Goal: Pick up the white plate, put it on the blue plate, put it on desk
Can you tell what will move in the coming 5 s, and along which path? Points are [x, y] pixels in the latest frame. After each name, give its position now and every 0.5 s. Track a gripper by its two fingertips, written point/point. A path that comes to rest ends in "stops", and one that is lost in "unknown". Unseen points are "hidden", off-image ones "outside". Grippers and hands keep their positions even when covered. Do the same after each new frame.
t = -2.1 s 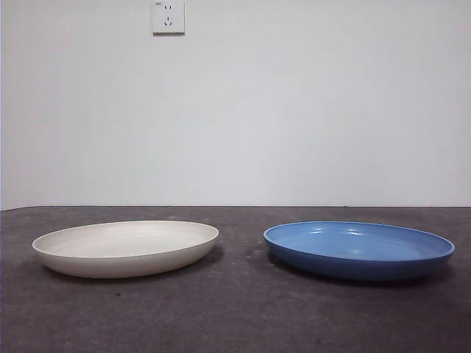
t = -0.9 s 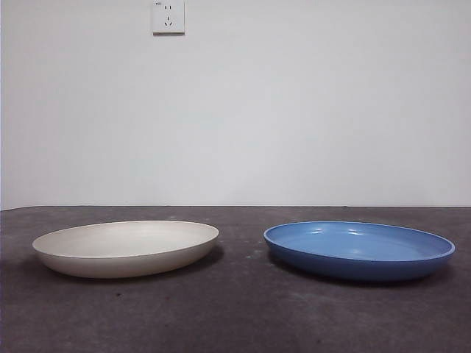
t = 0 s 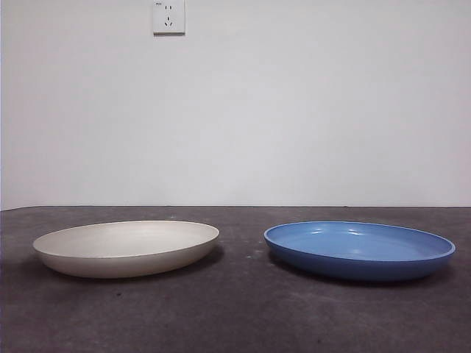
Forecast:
white plate: [126, 249] [126, 249] [126, 249] [126, 249] [126, 249] [126, 249] [132, 249] [133, 249] [149, 173] [229, 137] [305, 159]
left gripper: outside [0, 51]/[38, 17] [18, 102]/[72, 72] [38, 158]/[94, 137] [42, 215]/[99, 201] [42, 239]/[96, 233] [61, 242]/[77, 242] [66, 241]/[72, 243] [79, 158]/[85, 160] [153, 130]/[158, 131] [225, 152]/[230, 153]

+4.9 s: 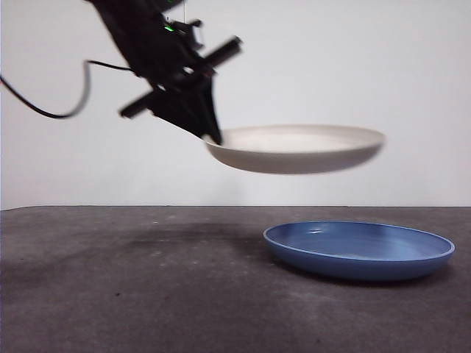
white plate: [294, 149] [344, 201] [355, 236] stops
left gripper: [216, 143]/[220, 144] [261, 188]/[266, 188] [268, 220]/[274, 220] [261, 201]/[295, 192] [192, 51]/[228, 31] [135, 16]/[169, 0] [114, 4]/[150, 0] stops
right gripper: outside outside outside outside outside outside outside outside [463, 75]/[470, 104] [415, 175]/[470, 198] [410, 225]/[460, 240]

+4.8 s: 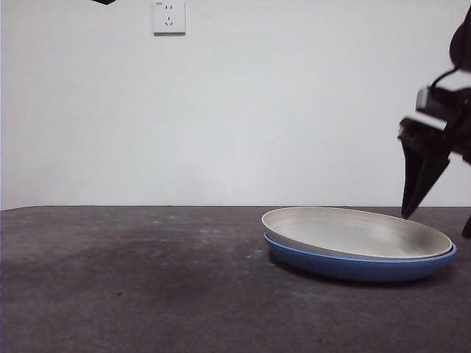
white plate: [357, 238] [356, 238] [355, 238] [354, 233] [339, 194] [298, 174] [249, 188] [235, 212] [238, 231] stops
blue plate: [361, 252] [359, 252] [358, 252] [358, 247] [343, 208] [301, 188] [252, 201] [238, 225] [240, 244] stops
right gripper: [405, 218]/[464, 237] [417, 235]/[454, 244] [428, 250]/[444, 251] [427, 236]/[443, 236] [411, 194]/[428, 192] [369, 177]/[385, 176] [321, 190]/[335, 189] [307, 215]/[321, 215] [307, 234]/[326, 237] [302, 205]/[338, 220] [320, 109]/[355, 130]

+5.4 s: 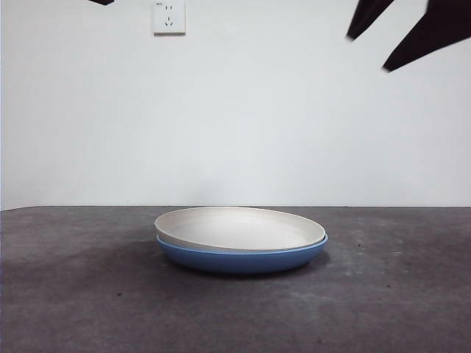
right gripper: [350, 38]/[385, 70] [390, 0]/[421, 24] [391, 0]/[420, 24] [403, 0]/[408, 5] stops

